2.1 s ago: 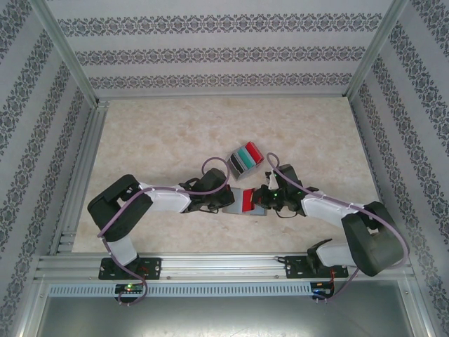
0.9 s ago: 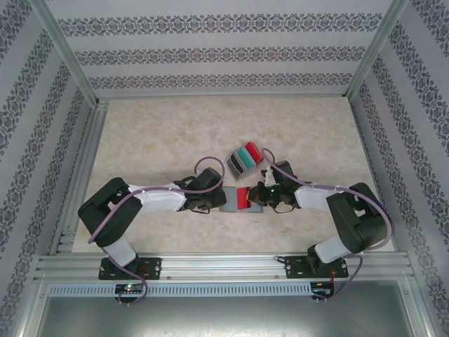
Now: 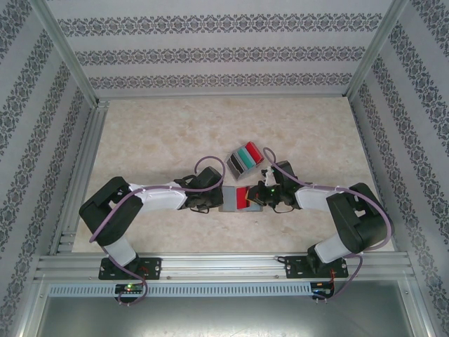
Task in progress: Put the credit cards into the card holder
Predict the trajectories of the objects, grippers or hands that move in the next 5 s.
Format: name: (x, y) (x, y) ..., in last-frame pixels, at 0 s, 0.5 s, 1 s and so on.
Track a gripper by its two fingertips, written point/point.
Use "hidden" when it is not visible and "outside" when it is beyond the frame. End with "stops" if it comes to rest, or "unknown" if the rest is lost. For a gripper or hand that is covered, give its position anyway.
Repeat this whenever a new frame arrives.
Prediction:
red credit card: (243, 197) (241, 198) (238, 198) (238, 198) (236, 198) (234, 198) (231, 197) (228, 196) (225, 194) stops
robot's left gripper: (219, 202)/(220, 201) (219, 201)/(220, 201) (219, 201)/(220, 201) (219, 201)/(220, 201) (219, 201)/(220, 201) (219, 201)/(220, 201) (219, 201)/(219, 201) (217, 198)/(218, 198) (212, 195)/(216, 194) (196, 190)/(217, 187) (196, 174)/(218, 167)
robot's right gripper: (247, 198)/(247, 198) (244, 199)/(244, 199) (241, 199)/(241, 199) (240, 198)/(245, 201) (241, 200)/(244, 202) (237, 199)/(238, 200) (242, 194)/(245, 195) (249, 193)/(253, 194) (264, 170)/(271, 172) (255, 165)/(263, 165) (247, 158)/(254, 157)

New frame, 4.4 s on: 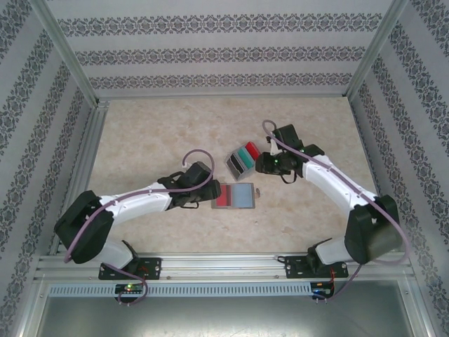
teal credit card: (246, 157) (246, 157) (246, 157) (246, 158) (247, 159) (248, 158) (249, 157) (250, 156) (251, 153) (249, 147) (236, 146)
robot's left gripper: (199, 193)/(216, 190) (194, 176)/(216, 169) (199, 174)/(219, 167) (197, 176)/(218, 169) (197, 177)/(218, 169) (197, 177)/(218, 169) (197, 177)/(217, 169) (197, 177)/(217, 169) (198, 177)/(218, 169) (201, 170)/(215, 159) (224, 155)/(231, 147)
robot's right gripper: (258, 167)/(266, 168) (248, 159)/(255, 157) (244, 158)/(251, 156) (246, 158)/(253, 155) (248, 158)/(254, 154) (250, 156)/(255, 154) (251, 155)/(254, 154) (252, 152)/(252, 152) (251, 151)/(251, 151) (254, 148)/(254, 148) (242, 145)/(242, 145)

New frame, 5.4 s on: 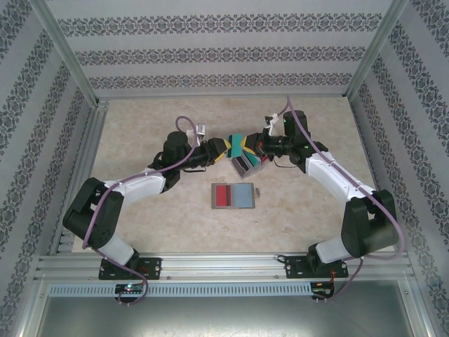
teal credit card: (235, 145) (232, 156) (229, 166) (227, 176) (228, 186) (227, 195) (229, 195) (233, 194) (236, 194) stops
robot's left gripper: (227, 150)/(230, 146) (228, 149)/(229, 147) (227, 151)/(227, 151) (221, 178)/(221, 178) (225, 187)/(225, 187) (221, 198)/(221, 198) (223, 198)/(223, 198) (227, 197)/(227, 197) (232, 197)/(235, 195) (228, 196)/(231, 194) (227, 197)/(231, 196)
robot's right gripper: (242, 145)/(242, 145) (242, 147)/(242, 147) (243, 151)/(246, 155) (243, 189)/(247, 191) (255, 191)/(259, 193) stops

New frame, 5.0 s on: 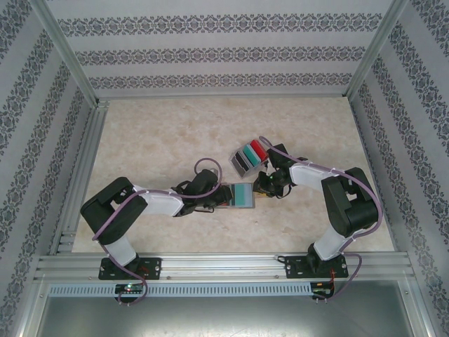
robot's left gripper: (227, 197)/(231, 196) (229, 197)/(231, 196) (231, 195)/(234, 194) (232, 194)/(236, 192) (230, 194)/(235, 193) (233, 194)/(238, 193) (235, 194)/(240, 192) (229, 185)/(235, 184) (215, 186)/(227, 182) (206, 183)/(221, 175) (206, 183)/(222, 175)
robot's right gripper: (255, 193)/(258, 194) (255, 193)/(258, 194) (254, 193)/(258, 194) (255, 193)/(258, 194) (255, 193)/(258, 194) (255, 193)/(258, 194) (255, 193)/(258, 194) (255, 189)/(260, 191) (255, 169)/(262, 170) (246, 162)/(252, 161) (242, 161)/(249, 158)

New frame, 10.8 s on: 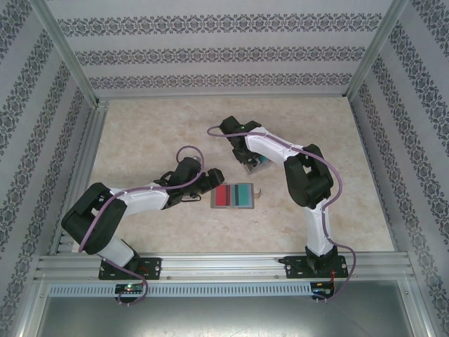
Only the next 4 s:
robot's right gripper: (251, 158)/(258, 154) (253, 157)/(259, 154) (253, 156)/(259, 153) (255, 155)/(260, 152) (256, 155)/(259, 153) (257, 154)/(259, 153) (257, 153)/(258, 152) (256, 150)/(256, 150) (254, 147)/(254, 147)

